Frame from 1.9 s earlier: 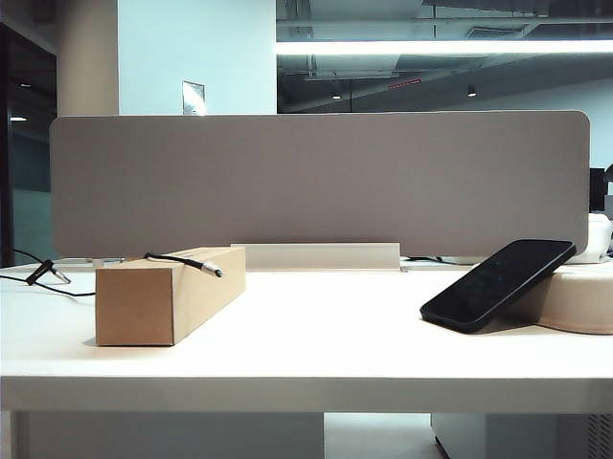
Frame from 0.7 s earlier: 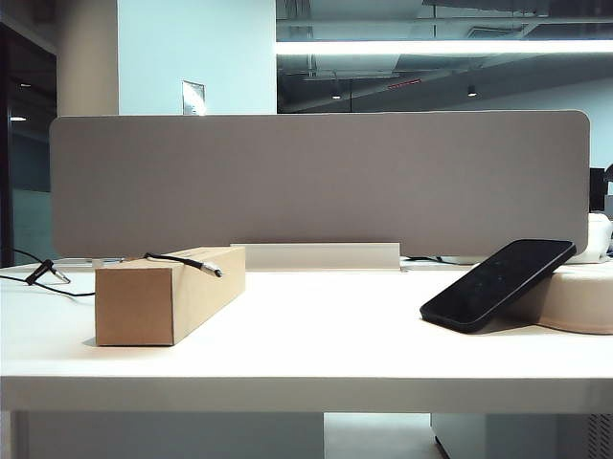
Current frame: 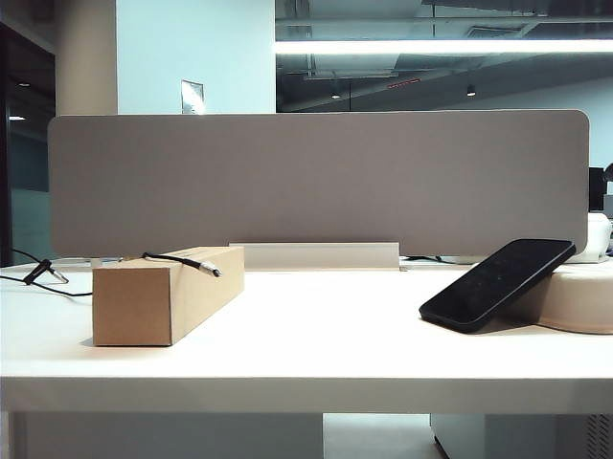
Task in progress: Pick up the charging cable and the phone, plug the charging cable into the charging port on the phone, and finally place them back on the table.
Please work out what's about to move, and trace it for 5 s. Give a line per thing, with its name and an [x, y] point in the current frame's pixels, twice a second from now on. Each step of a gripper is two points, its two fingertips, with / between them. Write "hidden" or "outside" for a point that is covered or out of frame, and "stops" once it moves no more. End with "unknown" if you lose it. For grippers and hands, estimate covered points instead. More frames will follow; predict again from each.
black smartphone: [498, 285] [498, 285] [498, 285] [498, 285] [498, 285] [498, 285] [498, 285] [496, 282] [488, 255] [474, 184] [494, 95]
beige paper tray: [554, 297] [554, 297] [554, 297] [554, 297] [554, 297] [554, 297] [554, 297] [544, 294] stops
robot's left gripper: outside outside outside [12, 100]/[13, 99] [12, 102]/[13, 102] [63, 136]/[64, 136] [124, 168]/[125, 167] [117, 176]/[121, 175] [118, 176]/[121, 175] [142, 172]/[144, 172] [186, 215]/[192, 229]
robot's right gripper: outside outside [597, 170]/outside [528, 229]/[574, 274] [482, 253]/[532, 305] [478, 278]/[531, 326] [472, 286]/[522, 332] [485, 299]/[506, 318] [477, 291]/[480, 294] [469, 193]/[471, 196] [492, 104]/[495, 107]

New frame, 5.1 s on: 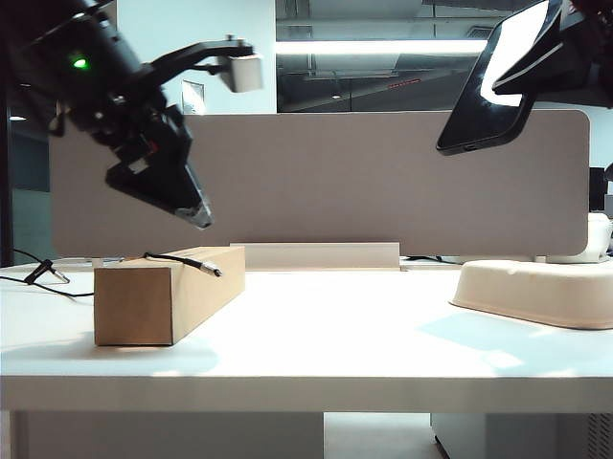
black smartphone: [500, 74] [506, 78] [508, 82] [510, 83] [510, 83] [506, 77] [496, 62] [484, 41] [473, 19] hidden hidden
black charging cable: [129, 270] [129, 270] [129, 270] [128, 270] [126, 271] [135, 263] [156, 245] [186, 227] [223, 212] [232, 203] [207, 209]
robot's left gripper: [201, 206]/[204, 223] [185, 239]/[167, 264] [212, 247]/[192, 272] [221, 270]/[202, 292] [212, 286]/[199, 301] [211, 288]/[208, 292] [247, 252]/[246, 254] [343, 159]/[344, 160] [397, 91]/[398, 88] [403, 23]/[404, 19] outside
robot's right gripper: [499, 93]/[502, 96] [504, 99]/[507, 102] [505, 99]/[507, 102] [506, 105]/[509, 108] [505, 104]/[508, 107] [505, 104]/[508, 107] [503, 100]/[506, 103] [485, 52]/[487, 56] [472, 3]/[473, 8] outside outside

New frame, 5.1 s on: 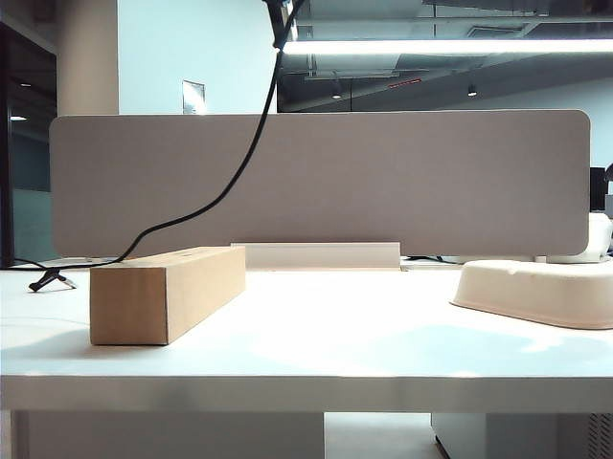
black smartphone: hidden hidden hidden hidden hidden hidden hidden [395, 31] [513, 100] [531, 252] [532, 272]
black charging cable: [201, 210] [207, 207] [216, 209] [225, 210] [215, 213] [210, 218] [209, 230] [219, 264] [253, 299] [234, 308] [236, 311]
robot's left gripper: outside outside outside outside outside outside outside [366, 70]/outside [265, 69]/[265, 68] [233, 29]/[233, 27] [232, 30]/[232, 28]
robot's right gripper: outside outside outside outside outside outside outside outside [510, 121]/[513, 125] [526, 262]/[529, 265] [534, 288]/[538, 292]

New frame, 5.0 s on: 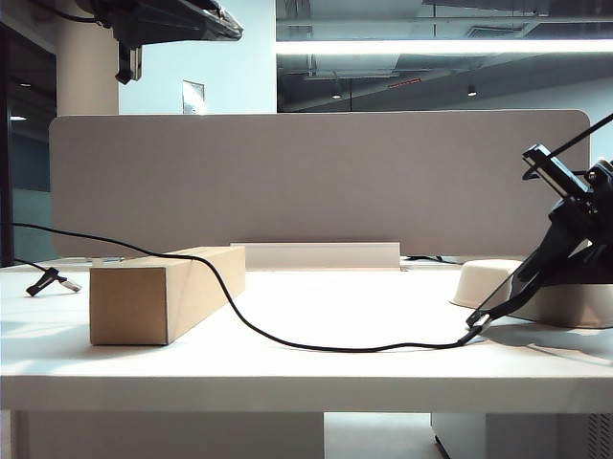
black smartphone: [532, 273] [538, 278] [550, 287] stops
robot's left gripper: [232, 30]/[232, 28] [232, 30]/[232, 28] [232, 29]/[233, 28] [231, 30]/[231, 29] [146, 57]/[146, 56] [63, 33]/[64, 32] [9, 114]/[10, 114] [2, 213]/[3, 213] outside [10, 216]/[10, 216] [10, 208]/[11, 208]
robot's right gripper: [534, 288]/[538, 292] [544, 296]/[569, 317] [553, 297]/[608, 342] [590, 260]/outside outside outside outside outside outside outside outside

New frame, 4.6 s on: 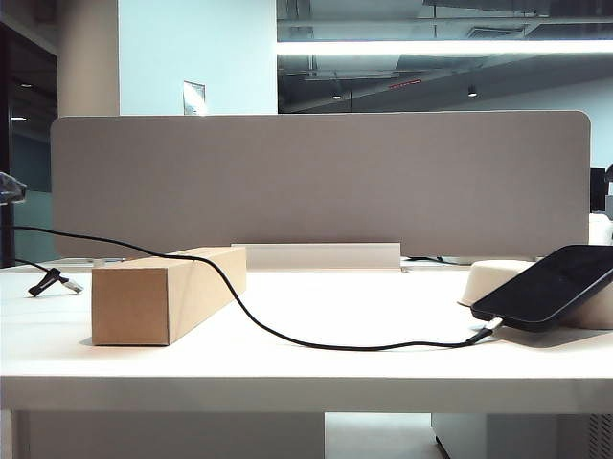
robot's left gripper: [11, 196]/[12, 196] [10, 215]/[11, 215] [8, 221]/[9, 221] outside outside outside stops

